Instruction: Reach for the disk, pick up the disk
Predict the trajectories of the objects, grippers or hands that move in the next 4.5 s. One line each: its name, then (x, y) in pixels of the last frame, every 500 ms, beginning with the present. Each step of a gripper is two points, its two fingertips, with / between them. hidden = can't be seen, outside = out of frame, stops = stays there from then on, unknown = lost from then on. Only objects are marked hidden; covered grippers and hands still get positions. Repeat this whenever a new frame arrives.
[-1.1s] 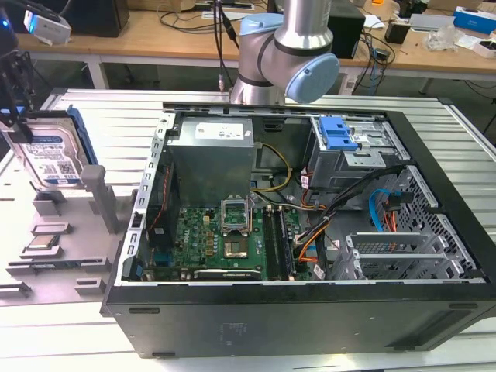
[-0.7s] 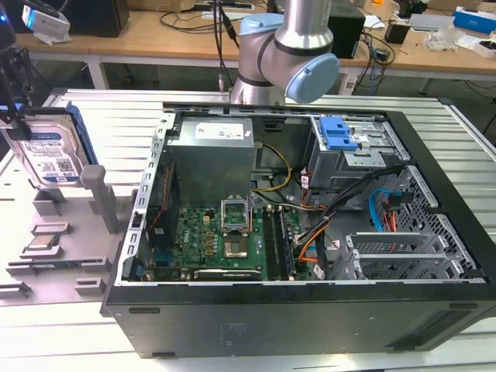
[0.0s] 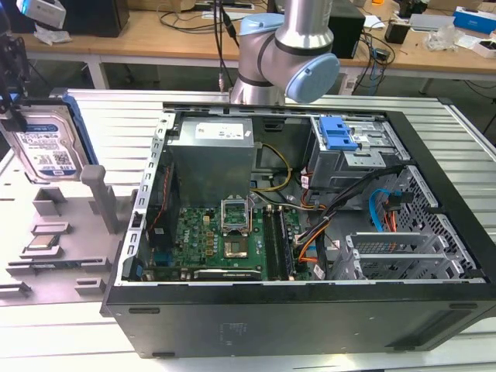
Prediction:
hard disk in blue caddy: (47, 139) (45, 134) (43, 130) (41, 126) (39, 123) (38, 119) (36, 115) (34, 110) (31, 104) (29, 99)
black robot gripper: (16, 129)/(21, 123) (13, 124)/(18, 117) (11, 118)/(15, 112) (9, 114)/(13, 108) (7, 110)/(11, 104) (5, 106)/(9, 100) (3, 102)/(7, 96) (0, 96)/(5, 90) outside outside

